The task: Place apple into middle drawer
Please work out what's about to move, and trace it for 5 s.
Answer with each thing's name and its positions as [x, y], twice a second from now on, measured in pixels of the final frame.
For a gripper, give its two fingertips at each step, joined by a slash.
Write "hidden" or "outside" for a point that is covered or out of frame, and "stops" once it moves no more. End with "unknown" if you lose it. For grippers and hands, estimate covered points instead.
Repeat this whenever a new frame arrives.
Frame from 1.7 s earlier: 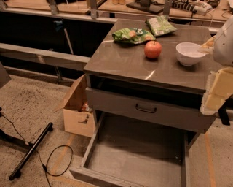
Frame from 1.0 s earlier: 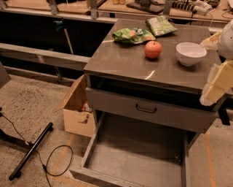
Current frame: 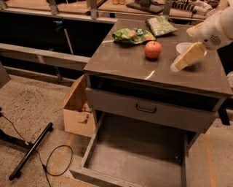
red apple: [153, 50] [153, 50] [153, 50] [153, 50] [153, 50] [153, 50] [153, 50] [153, 50] [151, 50] [157, 48] [167, 44]
robot gripper: [174, 69]/[187, 31] [172, 66]/[188, 28] [167, 63]/[185, 28] [161, 59]/[180, 29] [156, 58]/[174, 30] [151, 57]/[169, 30] [148, 58]/[165, 33] [145, 60]/[161, 35] [146, 58]/[154, 42] [152, 56]/[160, 40] [162, 54]/[170, 36]

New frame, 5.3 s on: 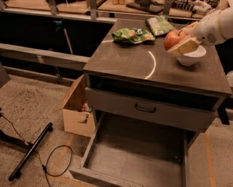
red apple: [175, 41] [175, 63] [178, 80] [178, 83] [178, 89] [173, 110] [165, 131] [155, 140] [150, 143] [144, 145] [140, 147]
robot gripper: [170, 53]/[178, 32] [170, 76]/[176, 52] [173, 93]/[177, 68] [173, 96]/[177, 70] [173, 102]/[178, 77] [166, 123]/[173, 97] [158, 144]/[166, 119] [149, 153]/[157, 129] [144, 155]/[151, 132] [139, 157]/[146, 135] [136, 158]/[141, 137]

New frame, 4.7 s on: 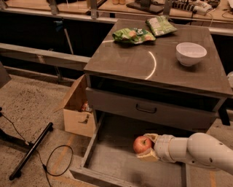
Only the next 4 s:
red apple: [143, 145] [139, 148] [136, 149] [133, 150] [131, 151] [130, 152] [129, 154] [125, 156] [114, 154]
robot gripper: [137, 157]/[144, 136] [135, 159]/[140, 138] [132, 159]/[137, 140] [129, 160]/[135, 142] [126, 160]/[133, 143] [126, 163]/[134, 142] [126, 166]/[135, 141] [130, 168]/[142, 139] [140, 158]/[148, 141]

